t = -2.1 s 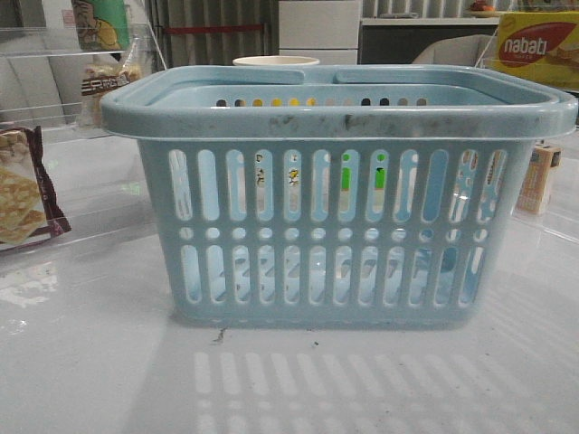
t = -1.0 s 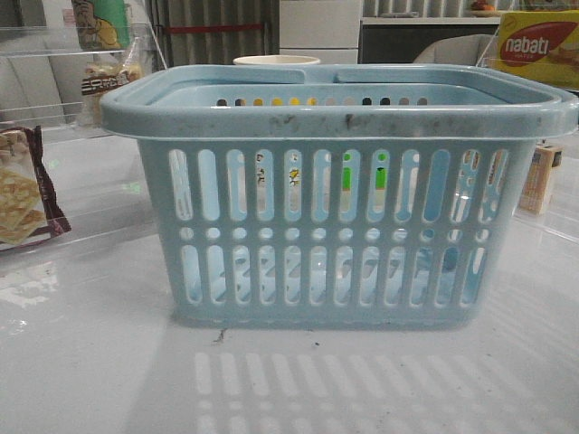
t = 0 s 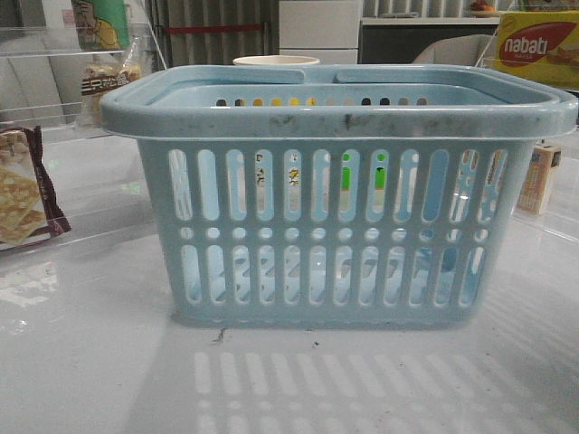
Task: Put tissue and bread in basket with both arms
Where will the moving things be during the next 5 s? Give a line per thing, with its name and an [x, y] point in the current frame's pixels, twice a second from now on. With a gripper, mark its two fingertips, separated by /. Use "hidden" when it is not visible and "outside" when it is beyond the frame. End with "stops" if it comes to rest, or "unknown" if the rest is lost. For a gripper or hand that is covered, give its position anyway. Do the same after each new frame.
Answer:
small black tissue pack: hidden hidden hidden hidden hidden hidden [455, 5] [425, 178] [395, 214] [389, 213] [389, 213]
right gripper: outside outside outside outside outside outside [434, 11]/[472, 20] [384, 25]/[443, 23] outside outside outside

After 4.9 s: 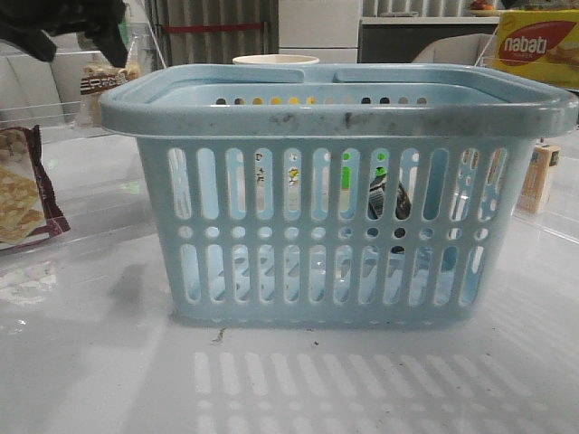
bread in clear wrapper: [111, 88] [111, 88] [108, 66] hidden [273, 52] [284, 123] [297, 210] [299, 227] stops
left gripper: [50, 60]/[121, 65] [107, 74]/[141, 66] [117, 57]/[141, 35] outside [281, 35]/[292, 18] outside outside outside outside outside outside

